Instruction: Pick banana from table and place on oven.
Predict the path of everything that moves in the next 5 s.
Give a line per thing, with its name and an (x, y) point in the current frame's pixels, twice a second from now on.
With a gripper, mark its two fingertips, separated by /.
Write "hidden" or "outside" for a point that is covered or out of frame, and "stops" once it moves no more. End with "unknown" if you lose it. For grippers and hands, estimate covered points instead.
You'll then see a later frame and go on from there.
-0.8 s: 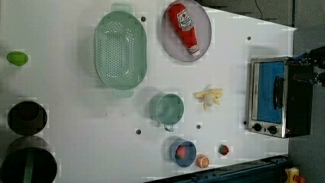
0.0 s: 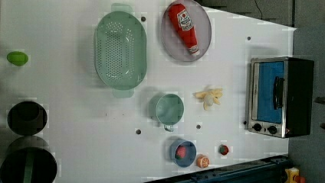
peeled toy banana: (209, 98) (209, 98) (209, 98) (210, 98) (210, 98) (249, 90) (288, 82) (305, 85) (315, 91) (317, 95) (311, 95)
black robot gripper: (314, 100)/(321, 127) (265, 97)/(273, 120) (215, 94)/(226, 112) (201, 98)/(211, 111) (200, 100)/(207, 107) (238, 93)/(245, 101) (277, 85)/(284, 95) (295, 88)/(303, 97) (307, 94)/(315, 101) (314, 96)/(322, 101) (315, 94)/(323, 97)

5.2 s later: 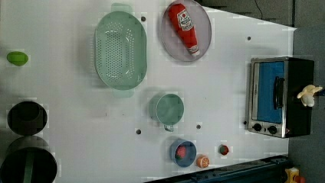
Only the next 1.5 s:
black robot gripper: (315, 94)/(323, 95) (307, 90)/(316, 90) outside outside

